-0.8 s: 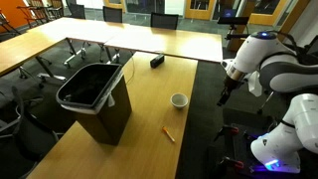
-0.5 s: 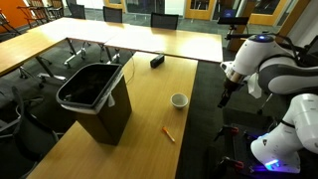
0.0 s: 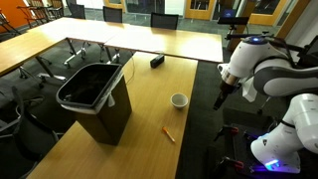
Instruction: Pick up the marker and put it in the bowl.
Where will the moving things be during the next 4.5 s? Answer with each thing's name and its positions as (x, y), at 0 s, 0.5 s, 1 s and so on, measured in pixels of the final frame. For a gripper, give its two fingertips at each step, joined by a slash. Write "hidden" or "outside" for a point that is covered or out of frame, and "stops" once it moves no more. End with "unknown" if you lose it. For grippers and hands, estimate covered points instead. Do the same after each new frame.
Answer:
orange marker: (168, 135) (168, 135) (168, 135) (168, 135) (168, 135) (168, 132) (166, 117) (170, 94) hidden hidden
black robot gripper: (215, 110)/(216, 105) (190, 121)/(191, 115) (168, 130)/(171, 125) (160, 135)/(167, 130) (160, 135)/(168, 131) (161, 132)/(168, 129) (162, 116)/(165, 114) (167, 93)/(170, 92) (171, 95)/(174, 93) (174, 98)/(178, 96)

